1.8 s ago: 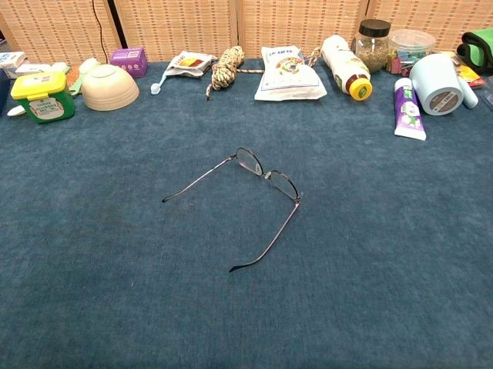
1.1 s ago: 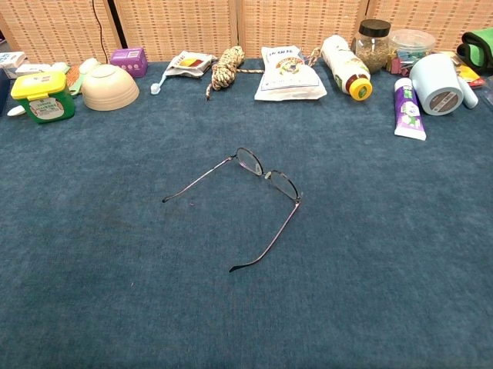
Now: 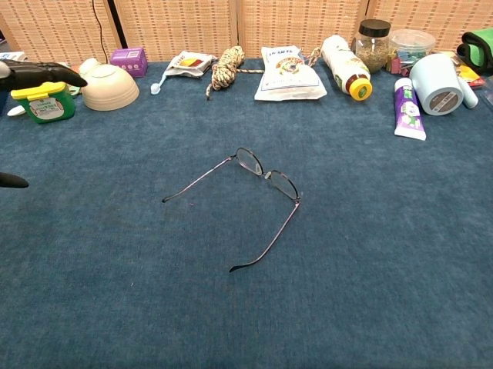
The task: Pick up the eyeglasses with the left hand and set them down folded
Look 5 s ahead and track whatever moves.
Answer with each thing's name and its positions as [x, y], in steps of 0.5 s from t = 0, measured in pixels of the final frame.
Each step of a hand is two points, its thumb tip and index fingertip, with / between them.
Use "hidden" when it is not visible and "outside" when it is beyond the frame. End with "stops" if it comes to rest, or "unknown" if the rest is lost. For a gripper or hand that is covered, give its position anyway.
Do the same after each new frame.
thin metal-framed eyeglasses: [246, 196] [246, 196] [246, 196] [246, 196] [246, 196] [231, 194] [215, 188] [210, 185] stops
left robot hand: [27, 184]/[85, 84] [119, 185]/[176, 113] [200, 184]/[248, 145] [232, 201]/[278, 166] [257, 215]/[300, 185] [238, 223]/[282, 197] [217, 221]/[266, 188] [225, 221]/[269, 164] [227, 221]/[261, 165] [231, 227]/[264, 172] [231, 229]/[262, 176]

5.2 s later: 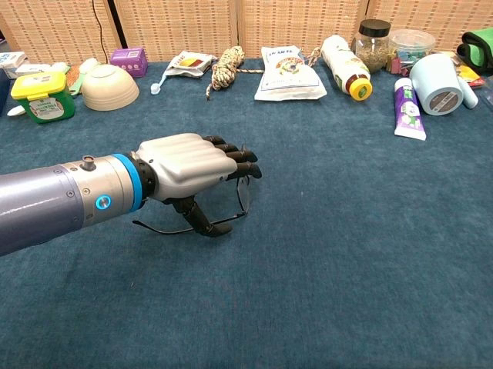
thin metal-framed eyeglasses: [209, 184] [202, 184] [203, 180] [203, 174] [210, 169] [211, 172] [197, 180] [189, 187] [189, 187] [189, 187] [196, 182]
left robot hand: [230, 228]/[260, 177] [226, 224]/[245, 184] [223, 225]/[243, 185] [210, 220]/[233, 188] [213, 219]/[229, 195] [202, 220]/[222, 190] [184, 216]/[213, 178] [158, 213]/[195, 161] [139, 201]/[185, 138] [173, 224]/[226, 165] [205, 218]/[250, 160]

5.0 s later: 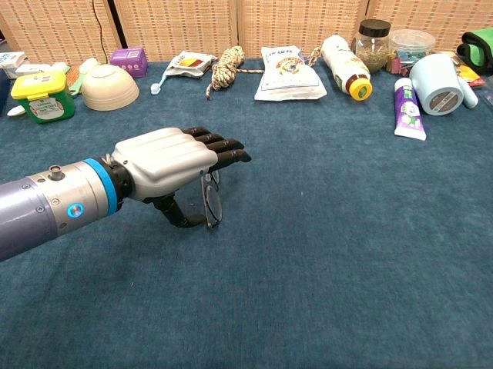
thin metal-framed eyeglasses: [196, 182] [196, 182] [196, 182] [187, 187] [166, 199] [146, 211] [143, 213] [146, 220] [155, 220] [163, 215] [166, 213]
left robot hand: [205, 218]/[250, 160] [193, 211]/[234, 152] [171, 202]/[214, 150] [158, 201]/[203, 155] [128, 205]/[176, 166] [112, 206]/[172, 155] [153, 231]/[218, 176] [199, 230]/[249, 174] [203, 198]/[241, 144] [189, 179]/[221, 123] [155, 163]/[191, 104]

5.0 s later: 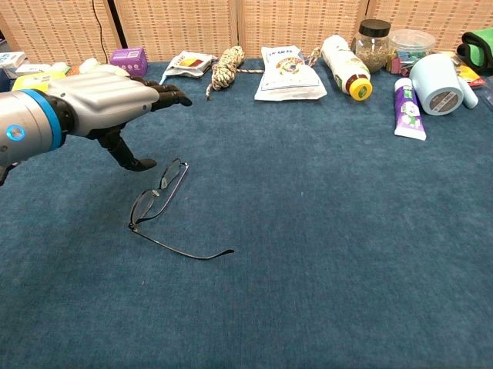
thin metal-framed eyeglasses: [166, 213] [166, 213] [166, 213] [166, 213] [164, 209] [159, 199] [153, 194] [153, 194] [153, 194] [154, 194] [151, 198]
left robot hand: [155, 163]/[191, 104] [131, 186]/[176, 125] [103, 245]/[140, 212] [95, 257]/[130, 227] [100, 240]/[132, 212] [97, 219]/[130, 188] [88, 207]/[127, 162] [88, 215]/[135, 155] [114, 221]/[160, 164] [122, 222]/[169, 166] [119, 227]/[163, 175]

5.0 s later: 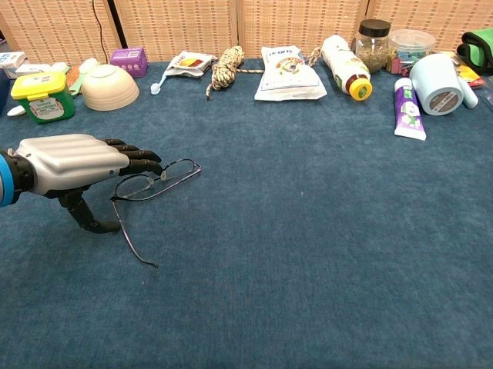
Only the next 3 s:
thin metal-framed eyeglasses: [151, 198] [146, 199] [138, 199] [120, 209] stops
left robot hand: [119, 227]/[163, 175] [117, 225]/[155, 180] [116, 222]/[141, 191] [113, 221]/[124, 201] [103, 209]/[137, 168] [60, 186]/[103, 118] outside

